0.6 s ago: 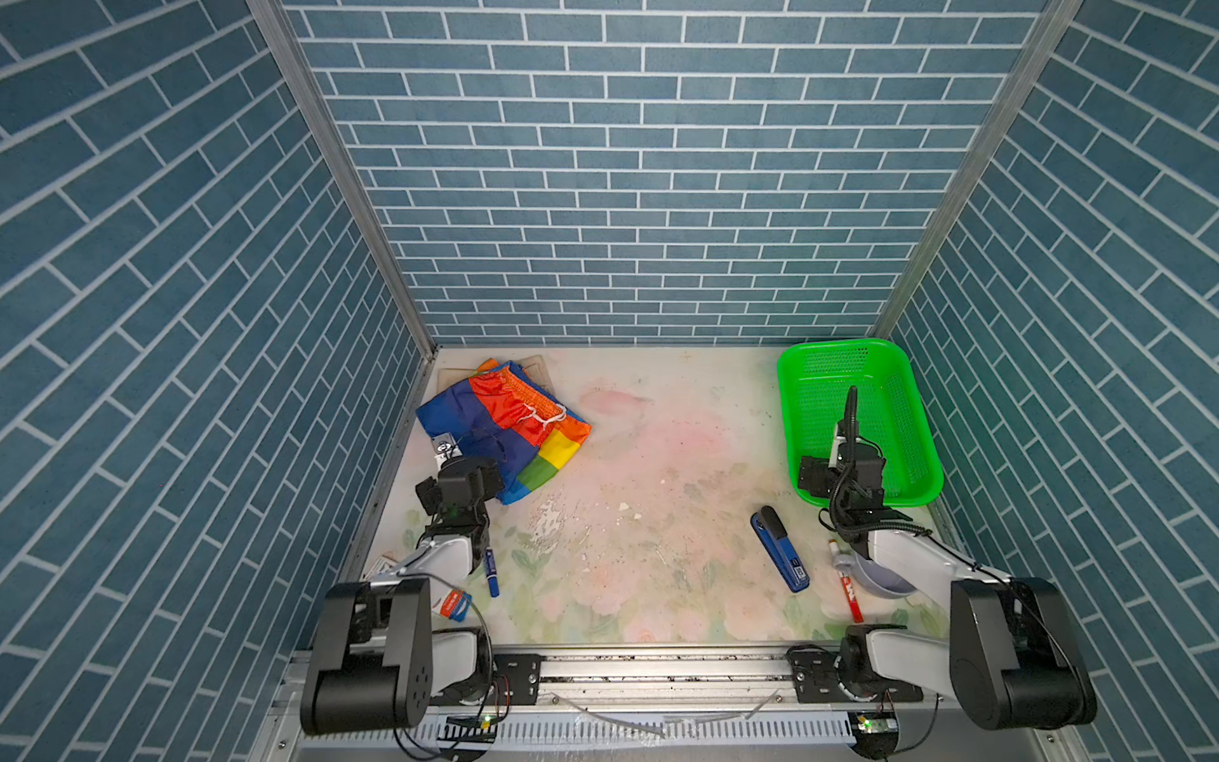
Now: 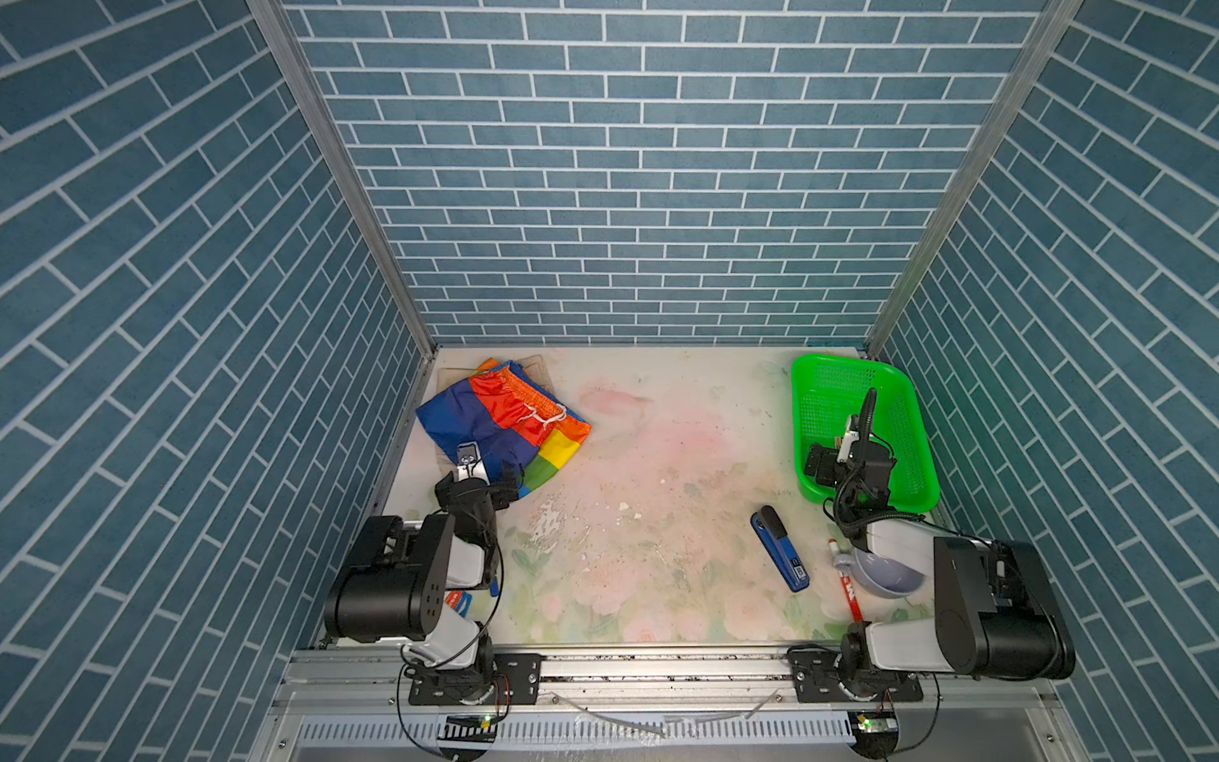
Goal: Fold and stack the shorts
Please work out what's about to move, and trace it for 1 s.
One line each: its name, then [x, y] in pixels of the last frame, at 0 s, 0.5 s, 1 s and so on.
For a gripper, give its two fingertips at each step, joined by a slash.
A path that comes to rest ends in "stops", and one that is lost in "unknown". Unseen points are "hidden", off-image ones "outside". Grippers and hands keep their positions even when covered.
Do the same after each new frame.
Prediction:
robot's left gripper: [459, 470]/[505, 461] [469, 447]/[515, 443] [469, 448]/[515, 444]

